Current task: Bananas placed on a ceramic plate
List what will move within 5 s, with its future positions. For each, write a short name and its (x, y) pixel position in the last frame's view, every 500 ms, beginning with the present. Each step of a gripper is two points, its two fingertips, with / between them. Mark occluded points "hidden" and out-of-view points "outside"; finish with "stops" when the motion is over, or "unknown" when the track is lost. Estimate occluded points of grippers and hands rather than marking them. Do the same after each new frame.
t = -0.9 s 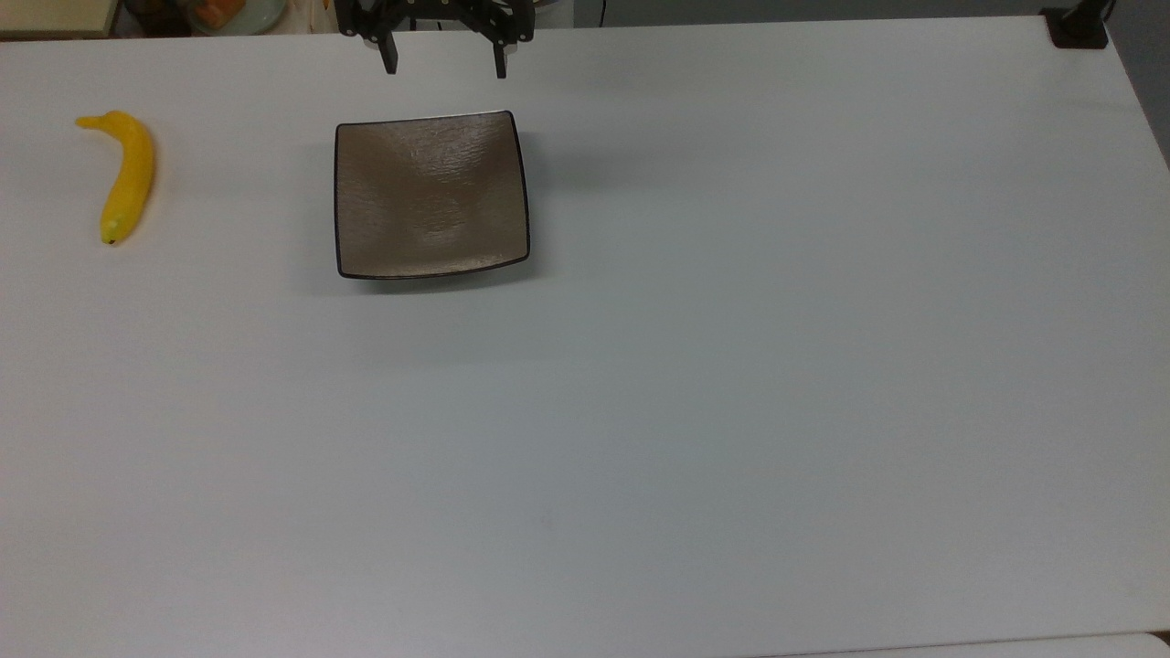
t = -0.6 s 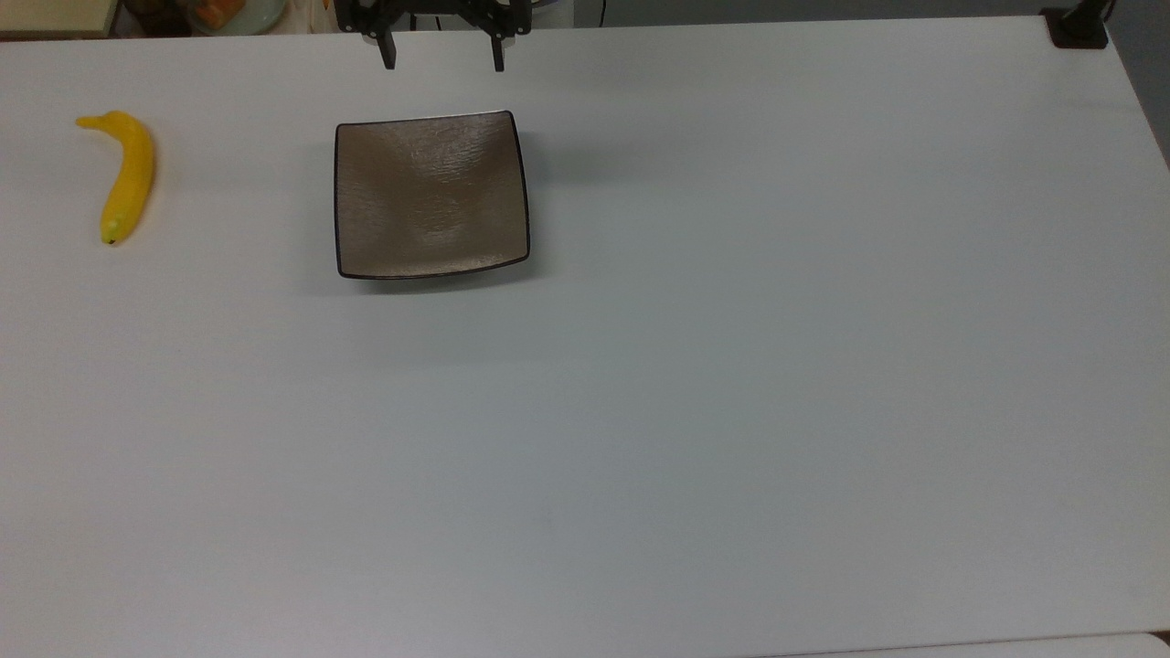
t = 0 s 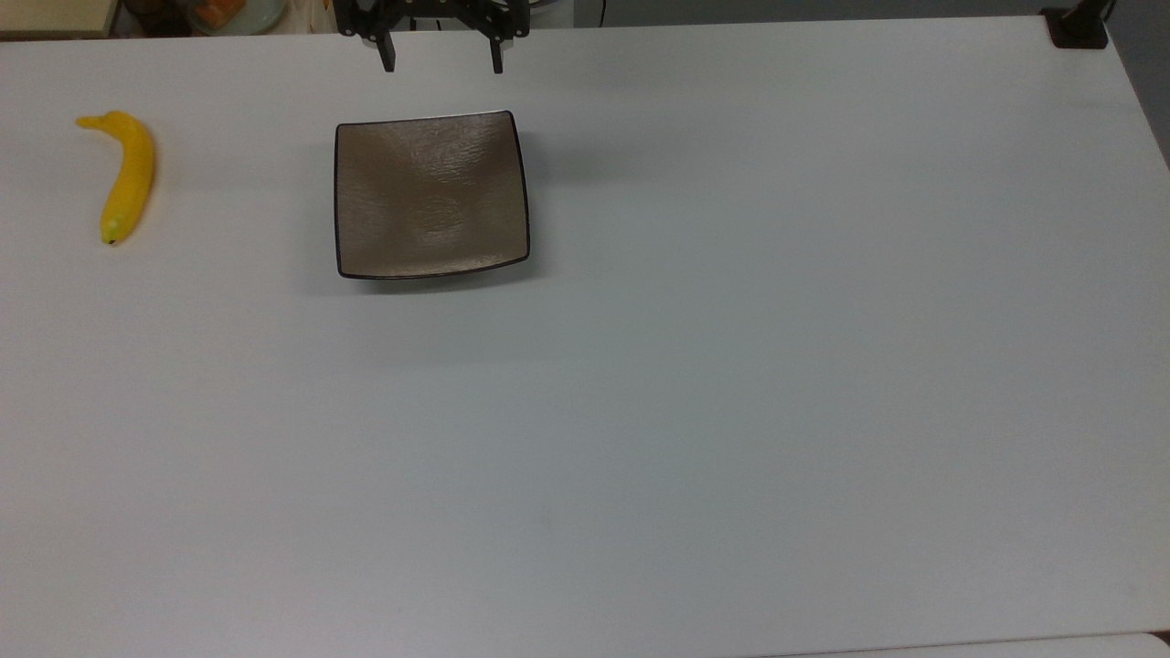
yellow banana: (132, 175) (132, 175) (132, 175) (132, 175) (132, 175) (132, 175) (132, 175) (140, 177) (158, 185) (203, 164) (335, 196)
gripper: (396, 65)/(494, 66) (337, 66)/(434, 71) (179, 48)/(279, 53) (90, 80)/(184, 89) (66, 119)/(155, 121) (98, 148)/(178, 144) (118, 170)/(187, 166) (135, 172)/(161, 170) (156, 183)/(182, 181) (203, 161)/(229, 156) (338, 193)/(364, 188)

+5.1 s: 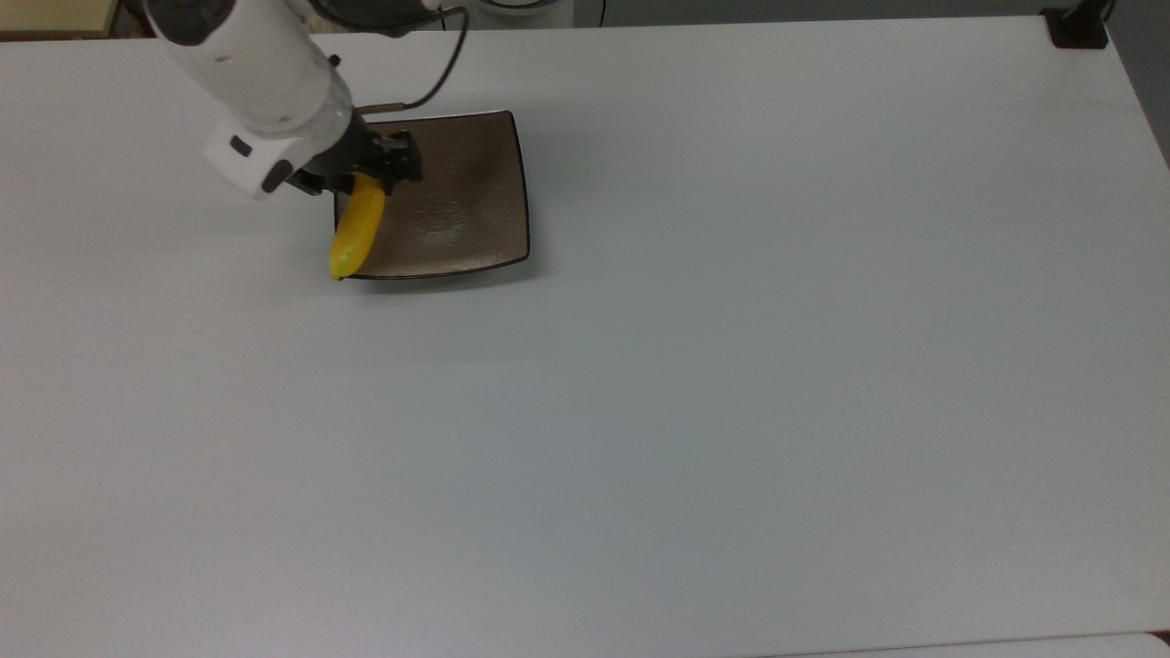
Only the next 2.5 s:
yellow banana: (364, 203) (444, 203) stops
gripper: (359, 195)/(385, 192) (353, 195)/(426, 190) (332, 167)/(416, 167) (392, 104)/(488, 107) (470, 97)/(566, 99) (458, 102)/(552, 108)

